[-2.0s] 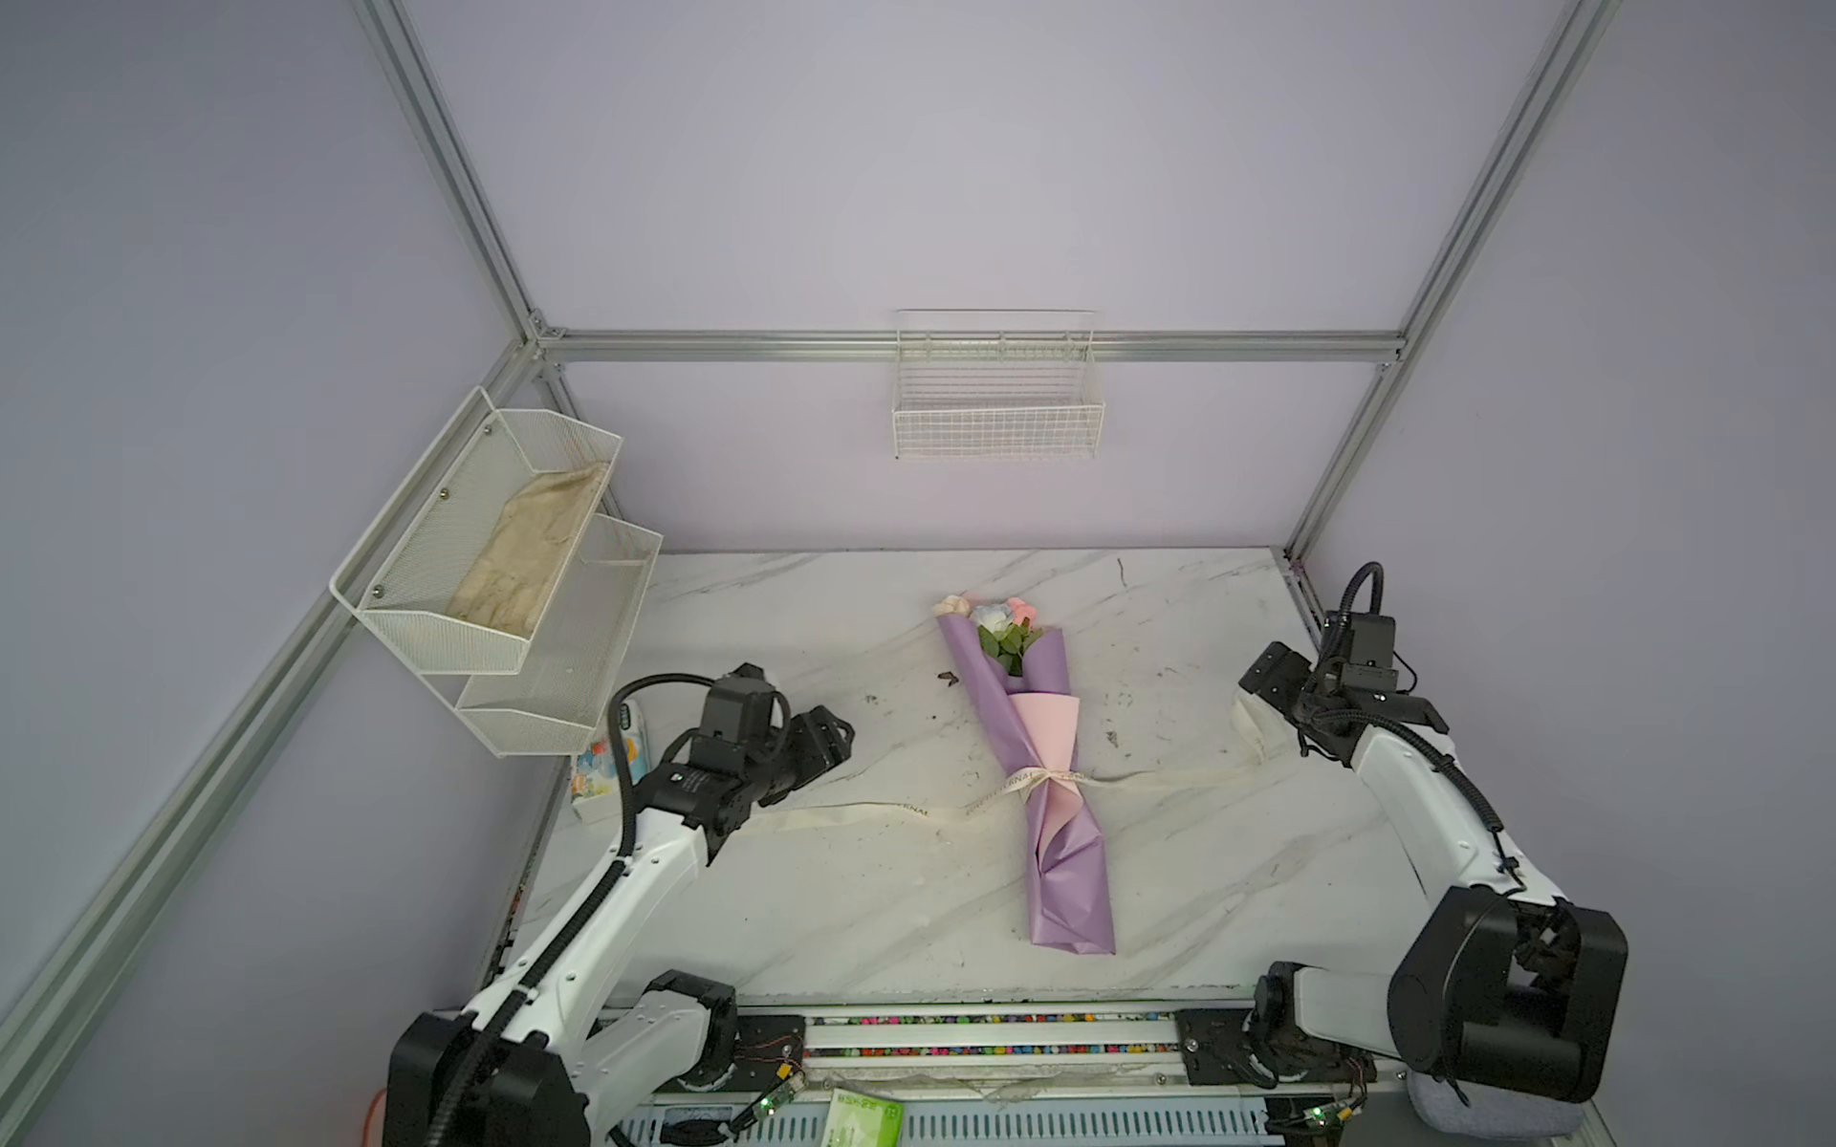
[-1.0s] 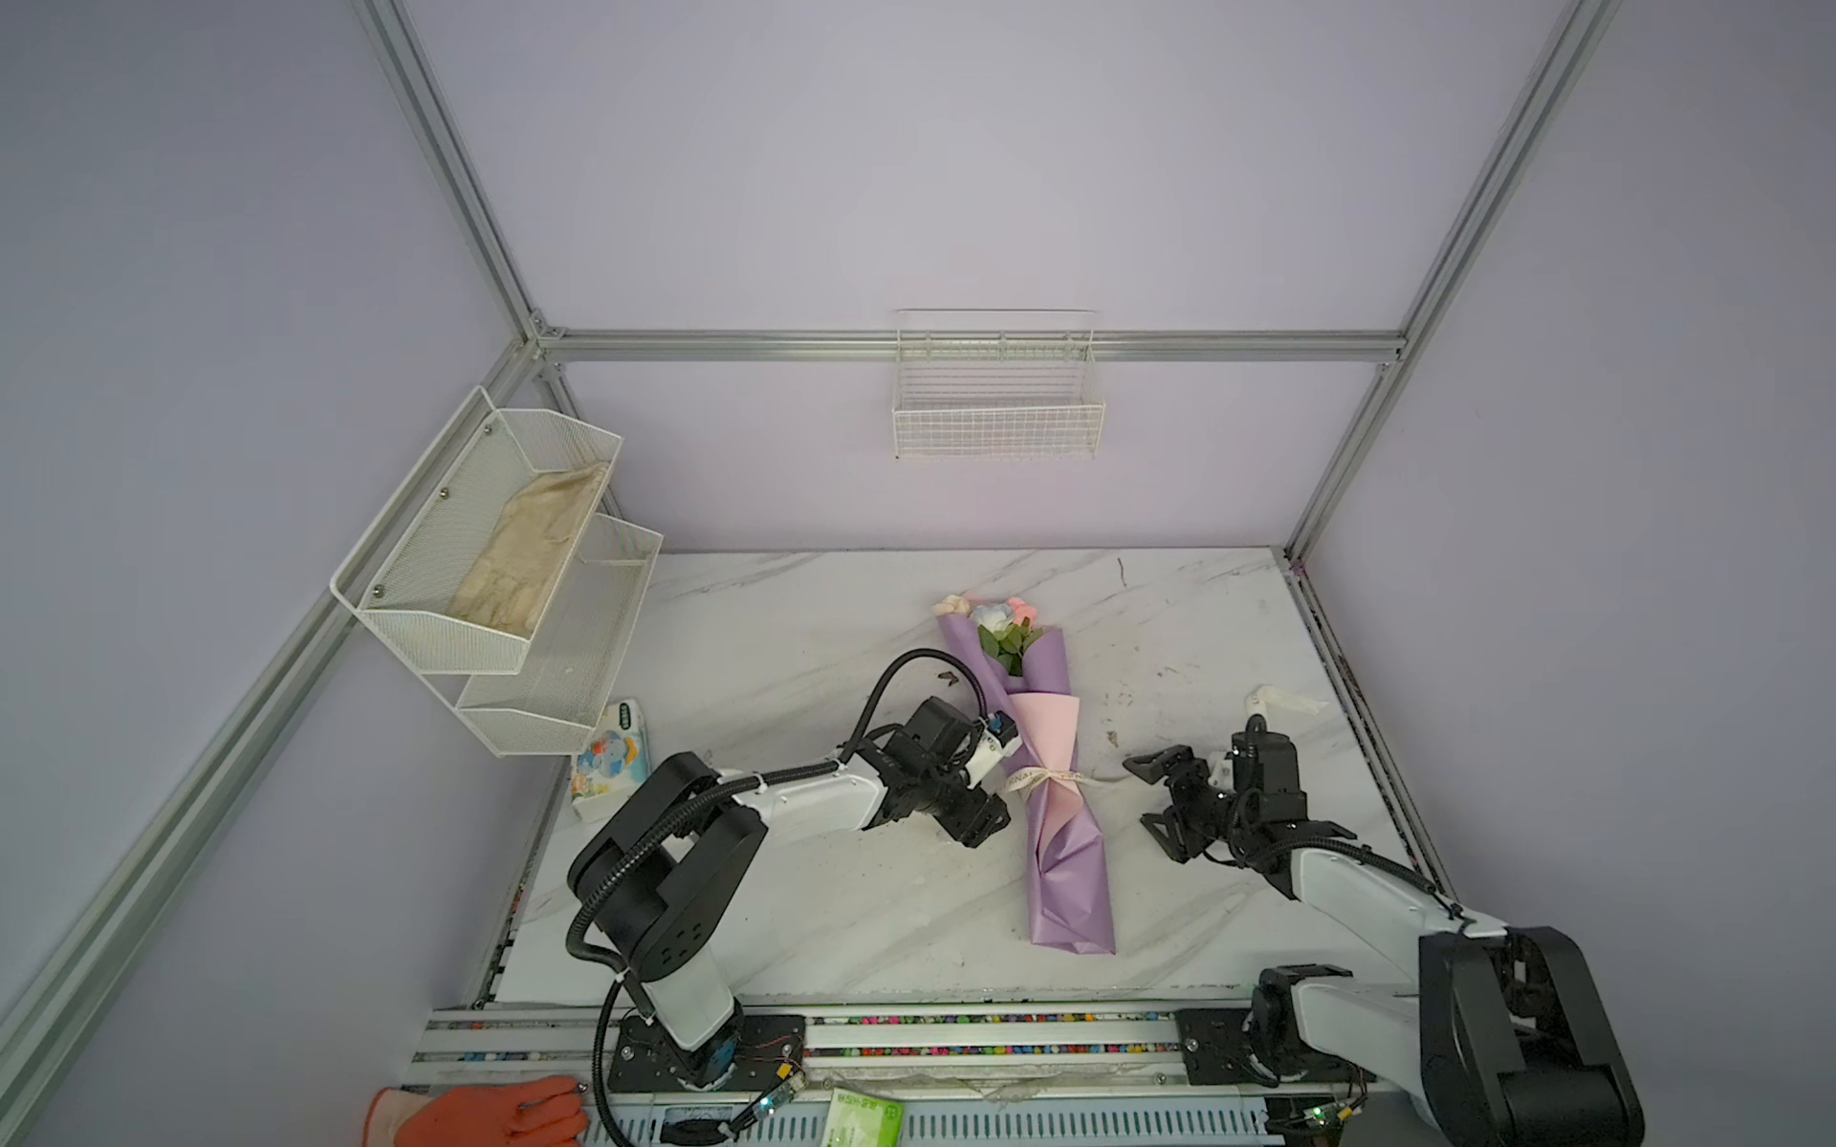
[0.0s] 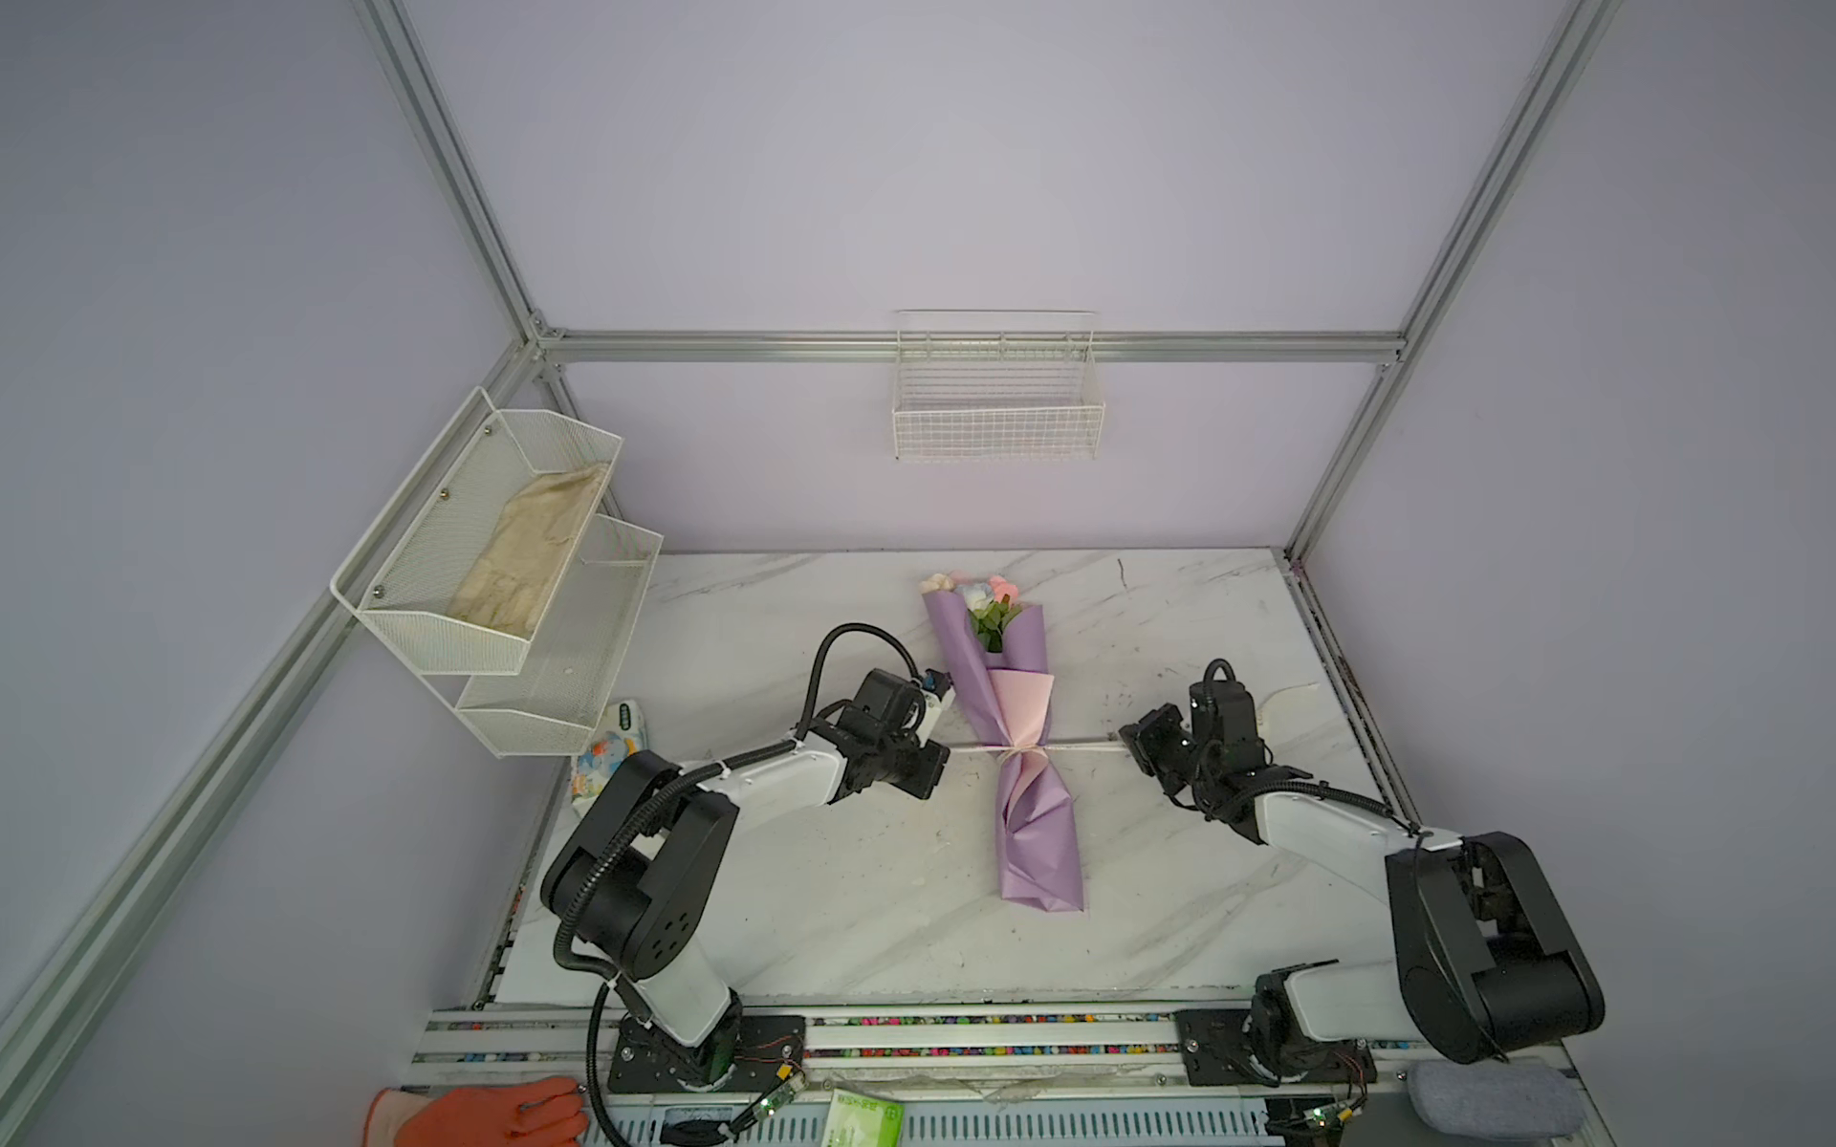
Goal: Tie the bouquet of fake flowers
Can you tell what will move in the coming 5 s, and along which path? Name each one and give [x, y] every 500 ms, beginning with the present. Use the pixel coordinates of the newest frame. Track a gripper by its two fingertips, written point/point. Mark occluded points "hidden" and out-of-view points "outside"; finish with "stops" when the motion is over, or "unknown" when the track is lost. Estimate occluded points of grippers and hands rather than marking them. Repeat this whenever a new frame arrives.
robot's left gripper: [937, 763]/[938, 763] [894, 777]/[895, 778] [863, 735]/[912, 737] [893, 770]/[932, 797] [929, 776]/[933, 781] [970, 714]/[971, 715] [982, 718]/[983, 719] [986, 721]/[989, 724] [948, 761]/[975, 795] [968, 777]/[978, 791] [971, 748]/[971, 749]
robot's right gripper: [1127, 730]/[1127, 731] [1139, 733]/[1145, 739] [1157, 714]/[1179, 748] [1144, 727]/[1164, 764] [1135, 735]/[1153, 773] [1089, 702]/[1107, 726] [994, 709]/[1006, 740] [981, 707]/[985, 726] [992, 721]/[992, 724] [990, 723]/[990, 726] [1004, 718]/[1016, 748]

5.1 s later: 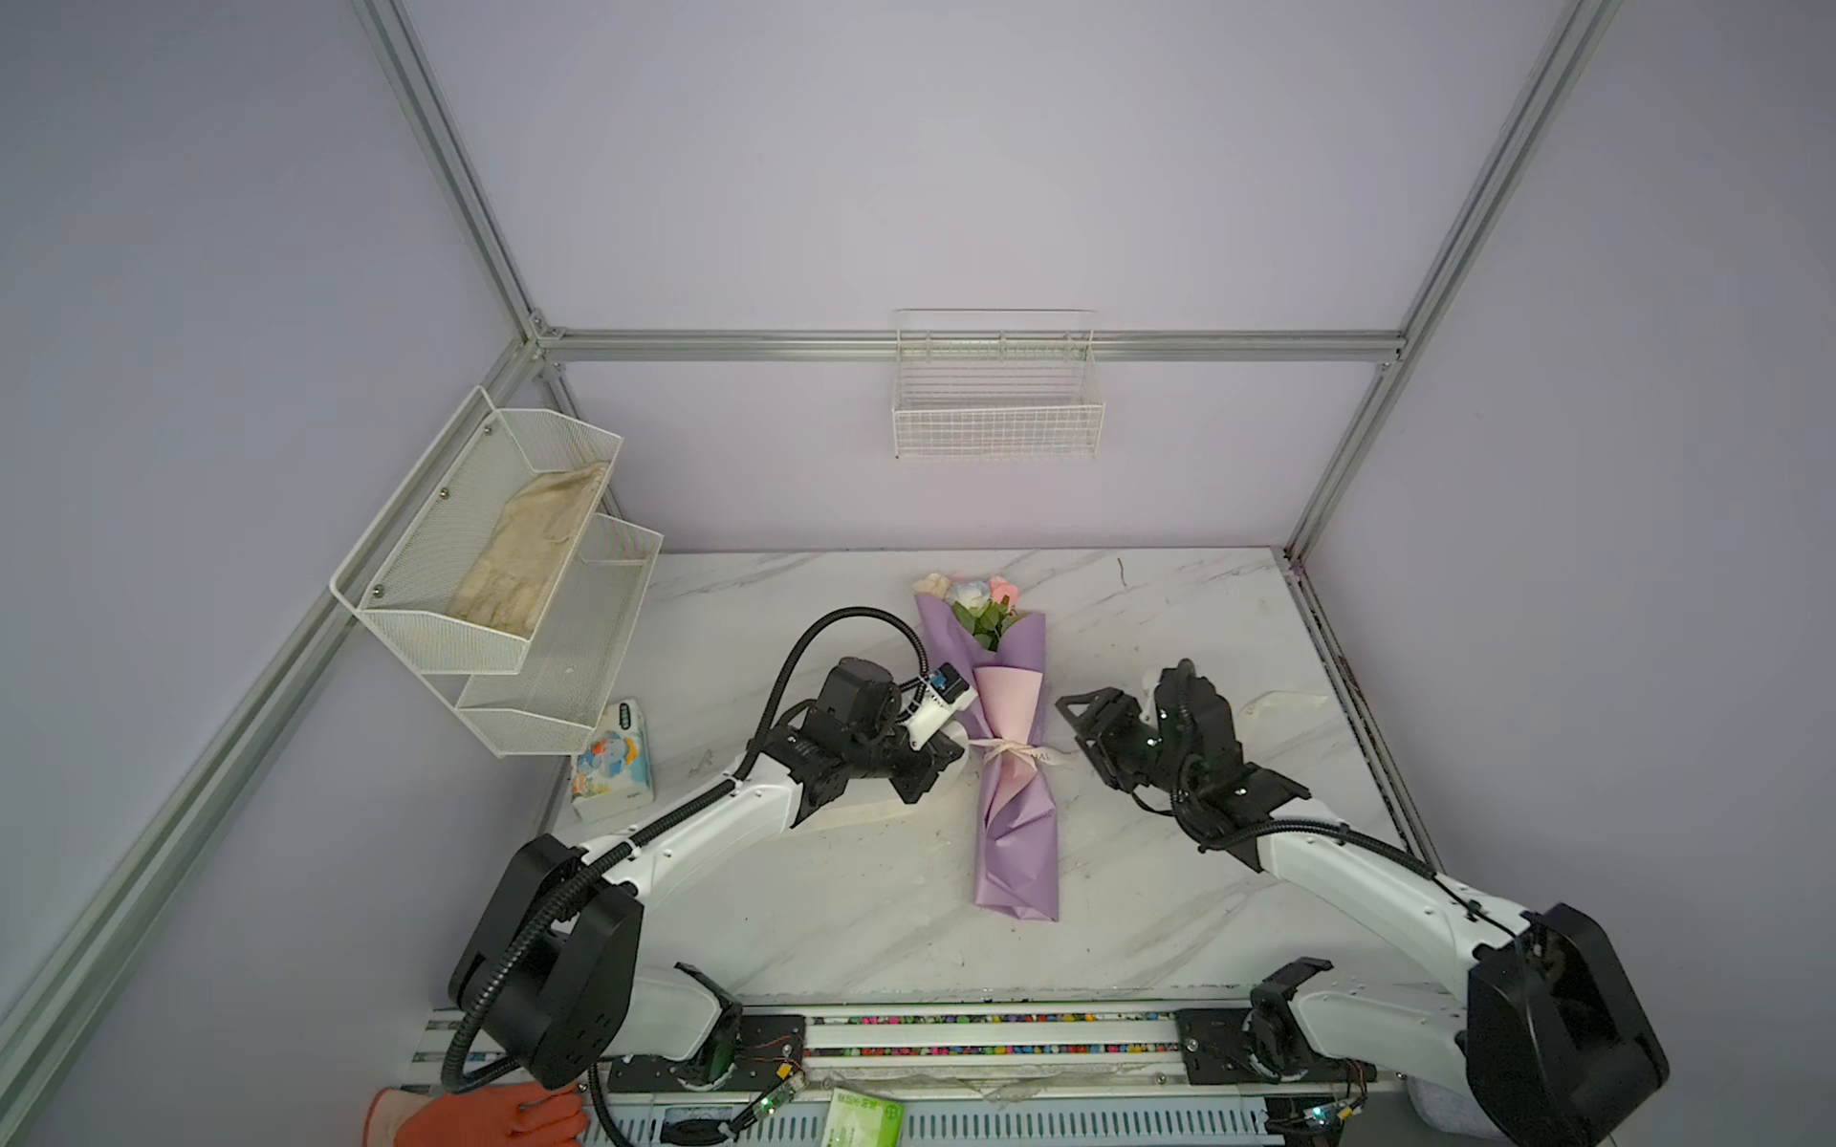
cream ribbon: [1010, 751] [1001, 763] [1001, 763] [996, 760] [993, 755] [977, 752] [973, 755] [972, 759] stops
robot's left gripper: [962, 752]/[963, 753] [978, 752]/[978, 752] [974, 758]/[975, 758] [960, 753]/[961, 754] [926, 724]/[927, 725] [952, 735]/[953, 736] [957, 749]/[958, 750] [960, 746]/[961, 747] [965, 756]/[966, 758] [967, 761]/[968, 762] [906, 731]/[941, 760]
robot's right gripper: [1058, 703]/[1075, 735] [1196, 741]/[1233, 773] [1216, 736]/[1245, 753] [1247, 717]/[1248, 717] [1279, 669]/[1280, 670] [1050, 556]/[1051, 556] [921, 663]/[927, 662] [993, 687]/[1021, 687] [962, 730]/[981, 744] [952, 743]/[962, 750] [962, 742]/[962, 742]

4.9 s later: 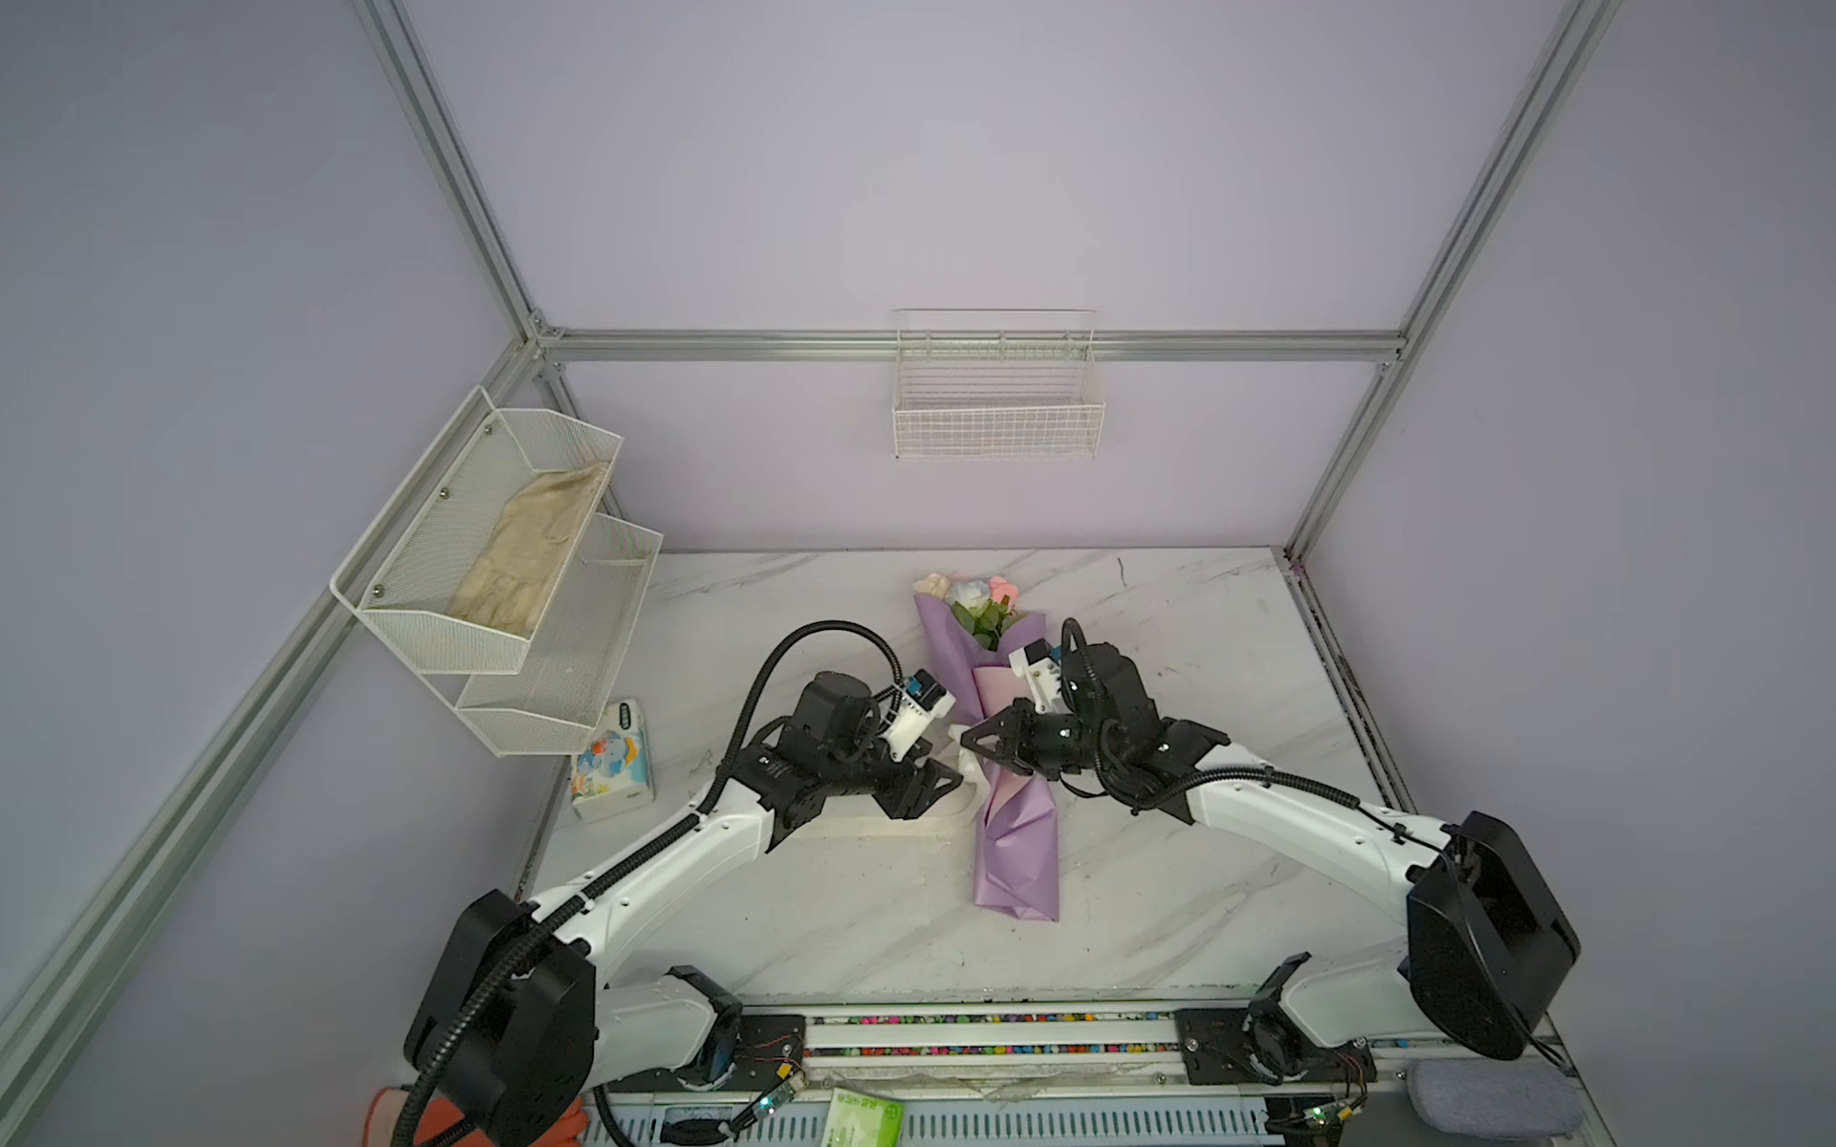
robot's left gripper: [933, 749]/[960, 779] [852, 718]/[891, 726] [876, 710]/[907, 715] [893, 724]/[896, 725] [919, 722]/[920, 723] [1010, 818]/[1010, 821] [1087, 813]/[1087, 818] [1072, 766]/[1087, 818] [933, 717]/[968, 738] [963, 739]/[994, 756] [972, 748]/[973, 748]
robot's right gripper: [962, 742]/[962, 742] [962, 741]/[962, 741] [959, 741]/[960, 741] [959, 742]/[960, 742] [981, 718]/[982, 718] [978, 711]/[979, 711] [980, 707]/[980, 707] [984, 704]/[985, 705] [967, 721]/[967, 722] [956, 717]/[957, 718] [960, 713]/[974, 725]

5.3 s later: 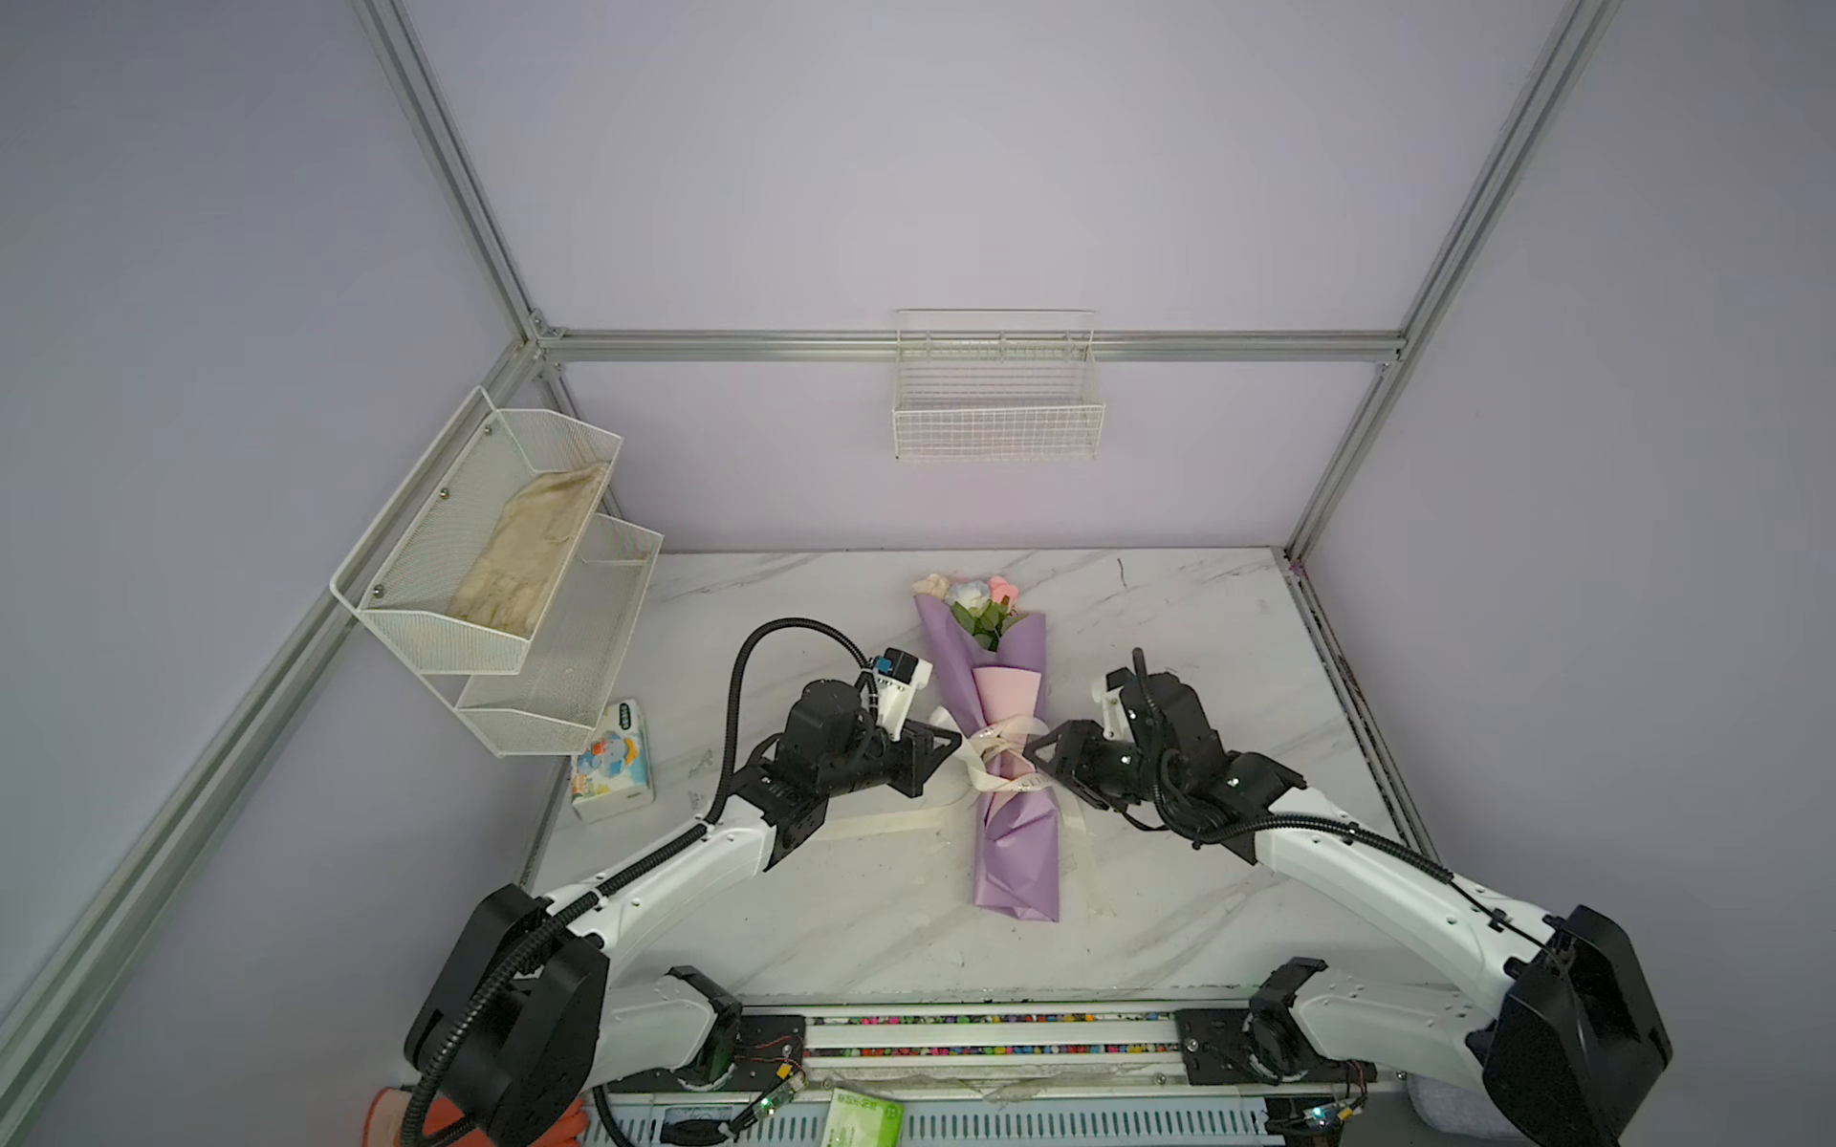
robot's left gripper: [959, 739]/[960, 740] [961, 747]/[962, 748] [939, 762]/[940, 763] [910, 790]/[937, 797] [905, 734]/[942, 753] [993, 704]/[1015, 725] [1005, 725]/[1016, 737] [1014, 730]/[1015, 732] [1024, 725]/[1026, 727] [1034, 757]/[1035, 758] [1041, 775]/[1042, 778]
robot's right gripper: [1023, 750]/[1044, 766] [1024, 775]/[1042, 795] [1084, 752]/[1084, 753] [1076, 757]/[1094, 774] [1067, 739]/[1084, 753] [1058, 741]/[1075, 754] [1059, 748]/[1077, 762] [1053, 775]/[1070, 796] [1051, 753]/[1052, 754] [1046, 740]/[1056, 758] [1043, 697]/[1049, 703]

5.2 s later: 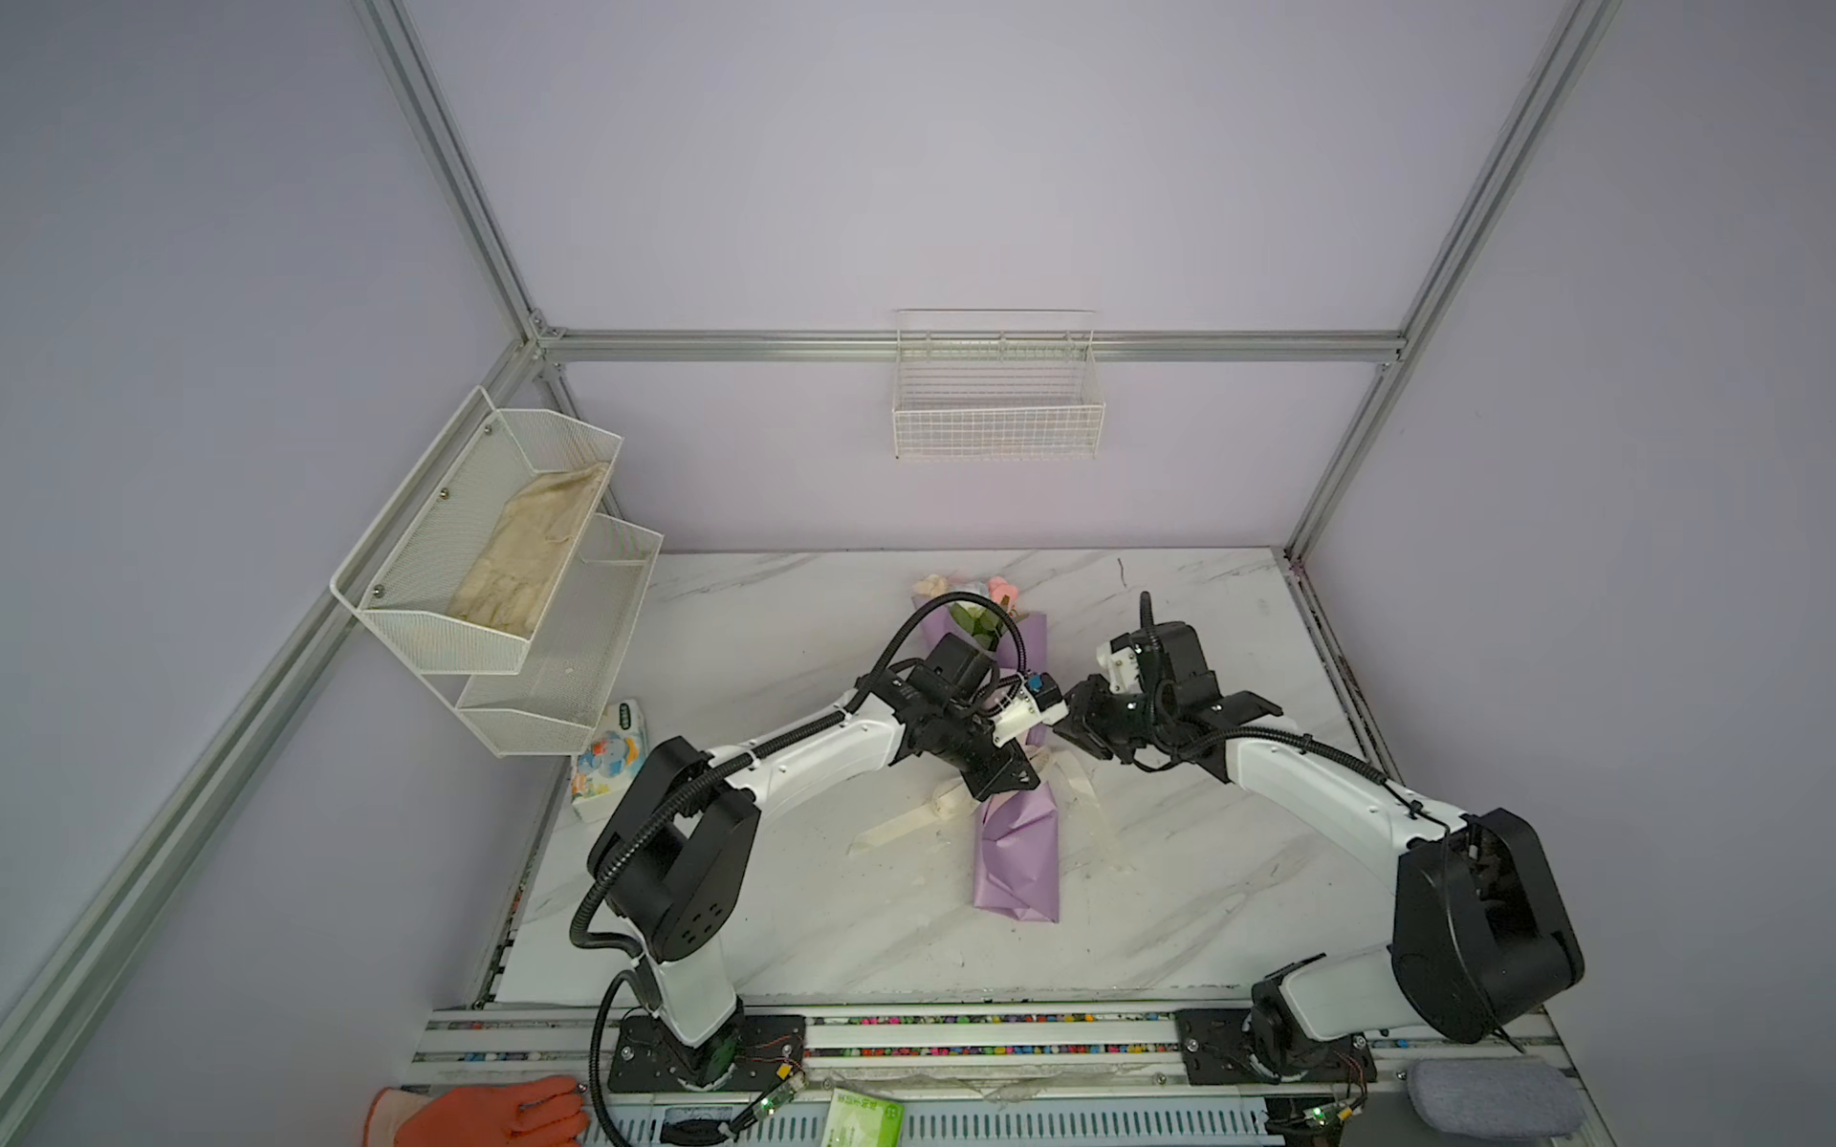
robot's left gripper: [1038, 782]/[1039, 785] [1040, 787]/[1042, 790] [1034, 769]/[1047, 789] [1030, 758]/[1042, 774] [1031, 764]/[1043, 781] [1033, 782]/[1037, 789] [1036, 768]/[1037, 769] [1035, 761]/[1036, 762] [1038, 762]/[1038, 764] [1039, 758]/[1041, 762] [959, 736]/[987, 763]
robot's right gripper: [1039, 715]/[1052, 727] [1045, 749]/[1064, 769] [1045, 776]/[1047, 778] [1046, 776]/[1048, 778] [1045, 777]/[1047, 779] [1043, 773]/[1046, 775] [1045, 778]/[1049, 781] [1051, 744]/[1065, 762] [1041, 731]/[1048, 752] [1037, 739]/[1037, 740] [1041, 734]/[1041, 735]

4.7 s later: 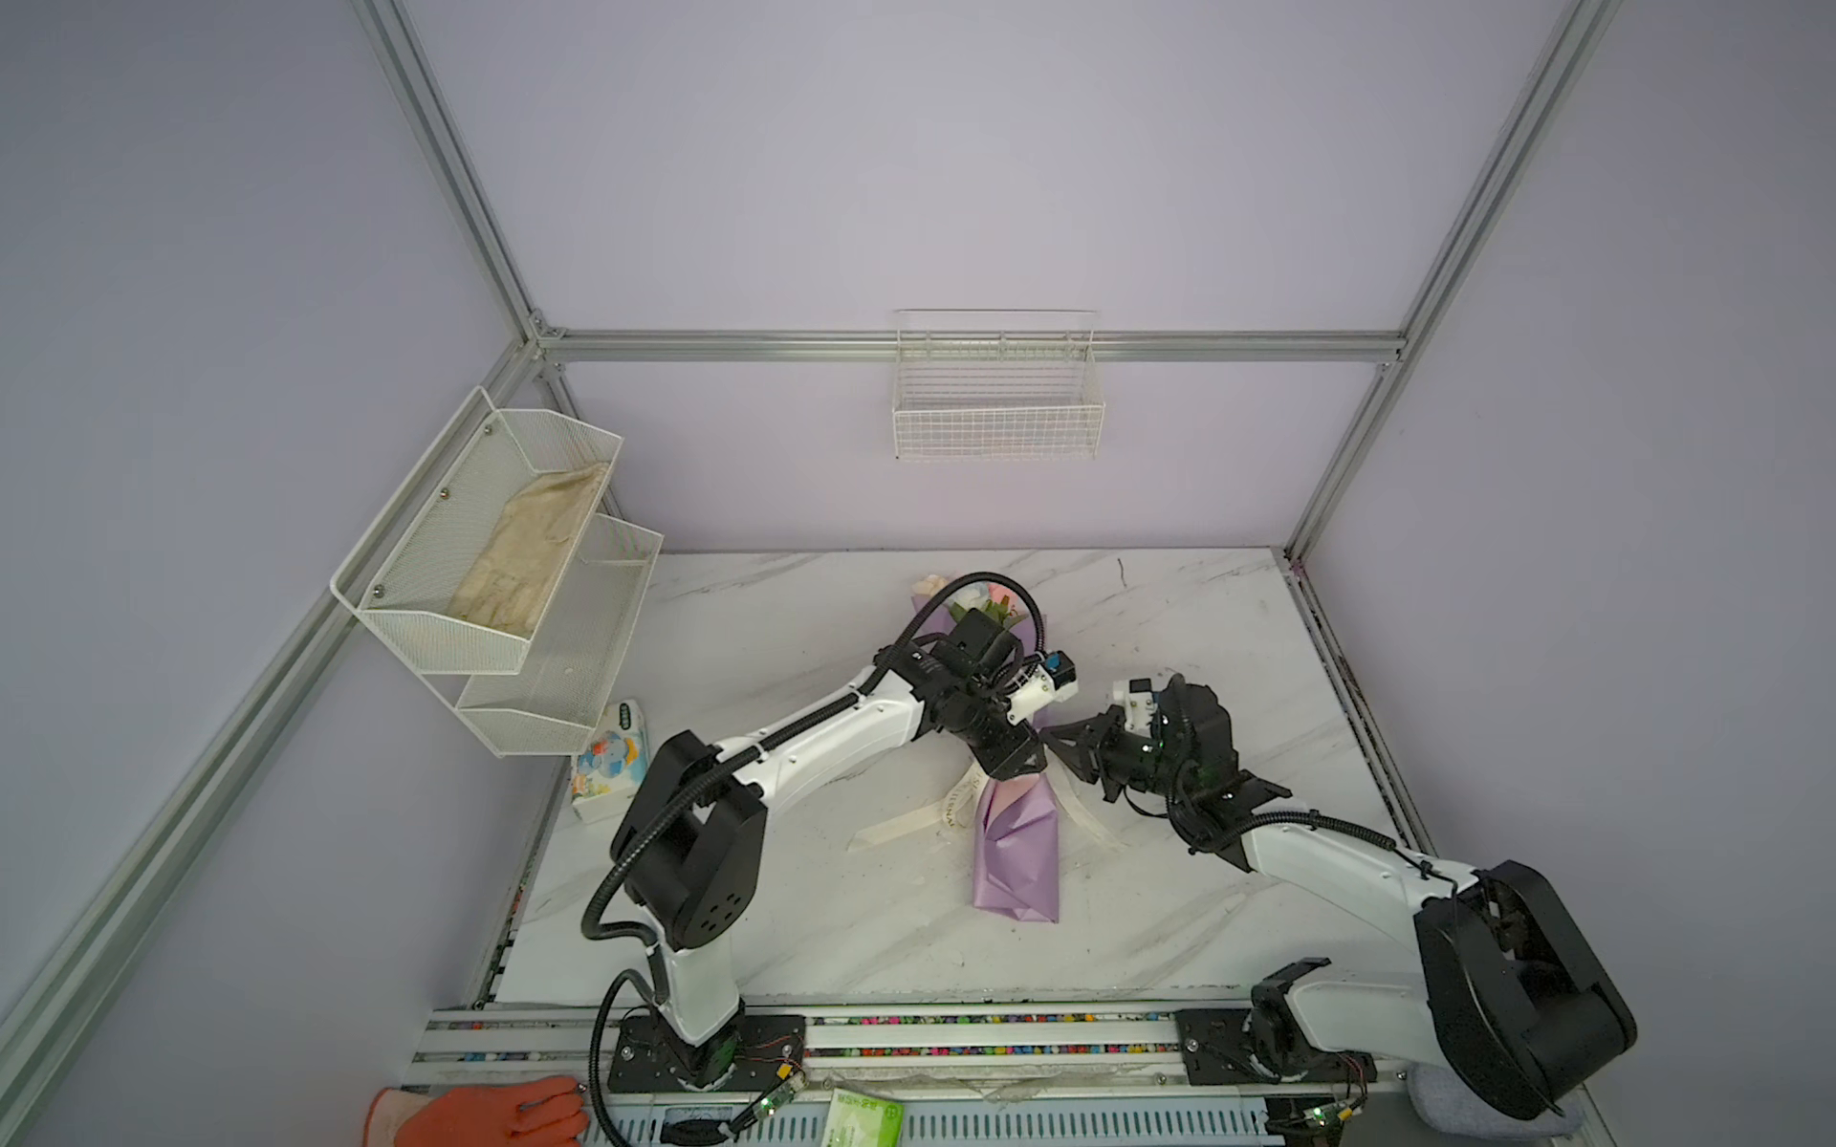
robot's left gripper: [1028, 742]/[1045, 766] [951, 766]/[976, 784] [953, 786]/[971, 799] [963, 791]/[963, 792] [939, 767]/[940, 768] [884, 765]/[886, 765] [850, 775]/[851, 776] [848, 774]/[860, 777] [924, 747]/[952, 772] [955, 753]/[977, 778] [962, 754]/[963, 755]
robot's right gripper: [1040, 735]/[1041, 736] [1041, 734]/[1041, 735] [1041, 734]/[1041, 735] [1047, 733]/[1047, 734] [1073, 740]/[1074, 741] [1091, 758]/[1091, 758] [1101, 759]/[1101, 760] [1092, 737]/[1092, 737] [1081, 715]/[1081, 715] [1079, 716]/[1080, 717] [1100, 726]/[1101, 726]

